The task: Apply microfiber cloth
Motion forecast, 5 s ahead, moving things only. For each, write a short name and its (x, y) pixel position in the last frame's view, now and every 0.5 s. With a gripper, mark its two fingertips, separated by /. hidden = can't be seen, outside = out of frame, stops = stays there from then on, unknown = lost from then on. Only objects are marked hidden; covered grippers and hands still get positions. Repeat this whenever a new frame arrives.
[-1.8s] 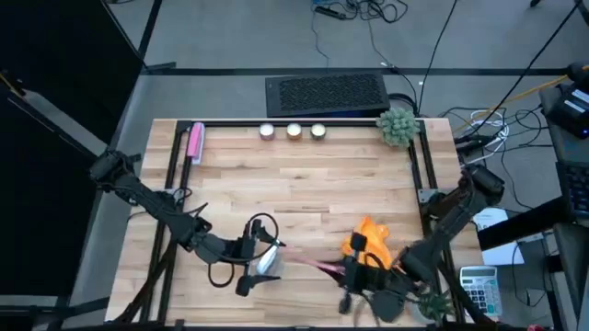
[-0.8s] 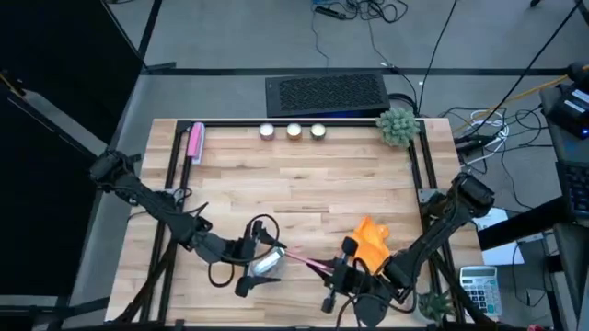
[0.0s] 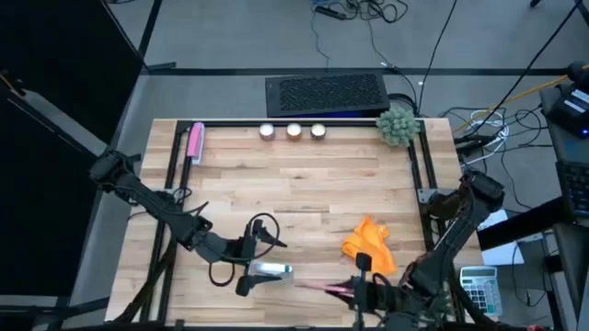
pink smartphone: (323, 288) (310, 264) (314, 264) (309, 257) (302, 253) (322, 243) (298, 229) (288, 227) (290, 228) (299, 227) (315, 229)
clear spray bottle: (271, 270) (275, 261) (275, 262) (274, 260) (271, 258) (271, 259) (271, 259) (271, 257) (268, 255) (267, 246) (269, 241)
left gripper: (287, 246)/(283, 279) (287, 245)/(283, 278) (287, 246)/(283, 279) (288, 244)/(283, 277) (290, 242)/(284, 274) (289, 246)/(283, 279) (288, 248)/(283, 277) (288, 249)/(283, 274) (286, 242)/(282, 269) (277, 226)/(275, 256) (267, 206)/(265, 237)
right gripper: (327, 286)/(325, 291) (312, 261)/(310, 267) (318, 262)/(316, 268) (313, 255)/(311, 261) (308, 250)/(306, 256) (329, 242)/(327, 247) (303, 228)/(301, 233) (294, 227)/(292, 232) (297, 228)/(295, 233) (305, 226)/(303, 231) (320, 228)/(318, 233)

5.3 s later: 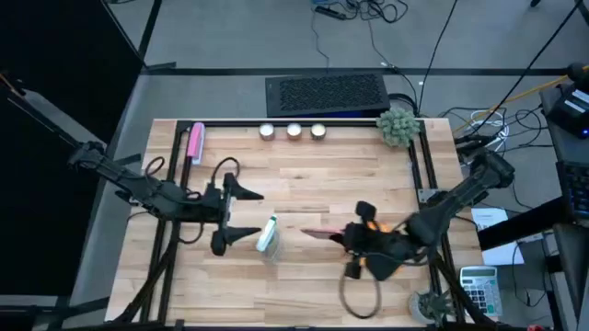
orange microfiber cloth: (369, 246) (369, 246) (369, 246) (369, 246) (369, 246) (367, 245) (344, 249) (319, 252) (316, 258) (322, 256) (331, 259)
left gripper: (264, 198)/(261, 229) (315, 211)/(312, 242) (322, 224)/(321, 241) (329, 237)/(329, 240) (332, 237)/(332, 240) (334, 233)/(334, 237) (341, 233)/(340, 236) (346, 233)/(345, 237) (346, 236)/(345, 239) stops
right gripper: (331, 234)/(329, 238) (335, 236)/(333, 240) (326, 236)/(324, 240) (317, 236)/(316, 241) (354, 237)/(352, 247) (370, 239)/(367, 249) (353, 246)/(350, 253) (334, 252)/(332, 258) (331, 254)/(329, 261) (333, 252)/(332, 259) (346, 251)/(344, 257)

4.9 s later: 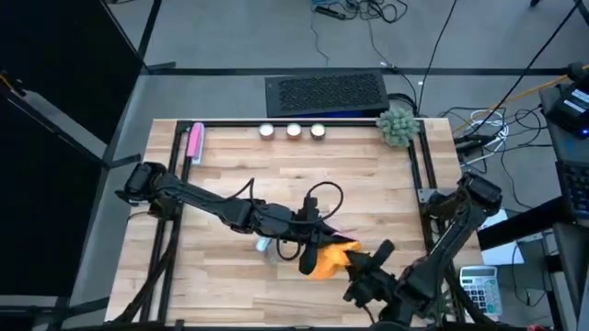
orange microfiber cloth: (330, 258) (331, 260) (331, 261) (327, 259) (329, 262) (327, 259) (327, 260) (326, 262) (325, 264) (327, 269) (329, 274)
right gripper: (346, 250)/(344, 257) (345, 253)/(343, 259) (341, 256)/(341, 261) (334, 256)/(334, 261) (339, 255)/(338, 261) (334, 252)/(334, 259) (333, 255)/(333, 261) (333, 258)/(333, 264) (333, 261)/(333, 266) (334, 265)/(334, 270) (335, 268)/(335, 274)

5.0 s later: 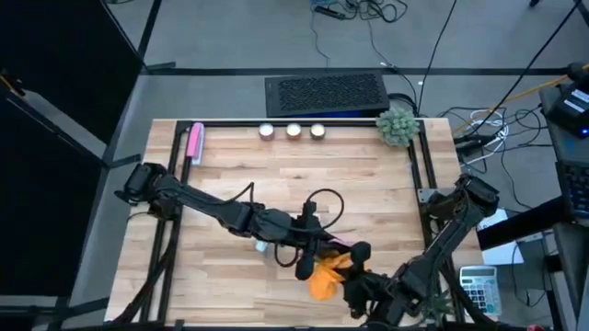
pink smartphone: (330, 246) (330, 246) (330, 246) (328, 254) (330, 261) (331, 264) (339, 269) (344, 262) (340, 250) (336, 241) (333, 232)
orange microfiber cloth: (329, 274) (356, 258) (368, 250) stops
left gripper: (342, 246)/(341, 250) (342, 245)/(341, 248) (342, 245)/(341, 248) (338, 256)/(337, 259) (339, 262)/(338, 267) (340, 264)/(339, 269) (333, 256)/(335, 264) (329, 247)/(329, 257) (323, 231)/(323, 238) (320, 218)/(321, 224) (321, 213)/(322, 218)
right gripper: (335, 268)/(335, 274) (360, 255)/(359, 259) (371, 248)/(366, 256) (369, 257)/(363, 275) (346, 256)/(340, 276) (329, 258)/(326, 269) (334, 262)/(333, 266) (343, 252)/(343, 255) (342, 240)/(342, 243) (338, 232)/(338, 236) (336, 223)/(336, 227)

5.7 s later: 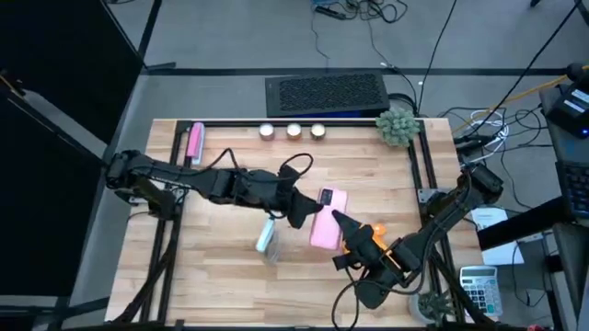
pink smartphone: (329, 218) (326, 219) (324, 219) (322, 208) (314, 179) (266, 158) (235, 187) (236, 197) (238, 207) stops
left gripper: (323, 205)/(322, 210) (326, 211)/(324, 215) (329, 215)/(327, 218) (327, 203)/(326, 207) (317, 177)/(316, 179) (271, 154)/(270, 158) (237, 188)/(237, 190) (239, 197)/(238, 200) (241, 207)/(240, 209) (243, 212)/(243, 215) (244, 211)/(243, 213)
right gripper: (333, 211)/(332, 214) (330, 211)/(329, 214) (328, 210)/(327, 214) (330, 208)/(329, 214) (333, 219)/(329, 229) (312, 248)/(309, 268) (303, 258)/(301, 277) (299, 250)/(295, 272) (295, 242)/(289, 268) (291, 236)/(284, 265) (284, 227)/(276, 258)

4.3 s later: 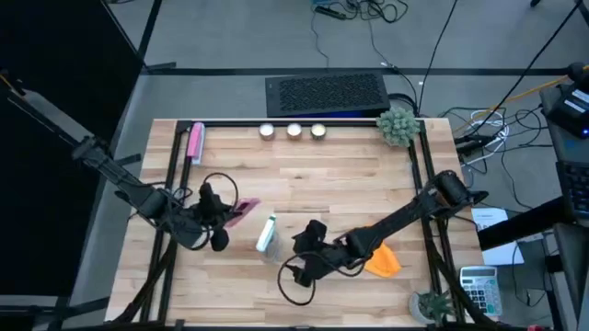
pink smartphone: (239, 213) (238, 211) (242, 211) (247, 211) (252, 213) (253, 213) (258, 210) (263, 207) (267, 208) (268, 213) (269, 212)
left gripper: (242, 212)/(241, 215) (242, 211)/(241, 213) (247, 211)/(246, 213) (251, 211)/(250, 214) (256, 214)/(255, 217) (257, 214)/(256, 216) (262, 211)/(261, 213) (267, 208)/(266, 211) (270, 209)/(269, 212) stops
right gripper: (293, 237)/(285, 265) (286, 228)/(280, 260) (280, 224)/(271, 256) (275, 223)/(265, 254) (277, 229)/(266, 260) (271, 223)/(261, 253) (271, 221)/(262, 251) (271, 219)/(263, 249) (271, 219)/(264, 249) (271, 222)/(266, 246) (271, 226)/(267, 242)

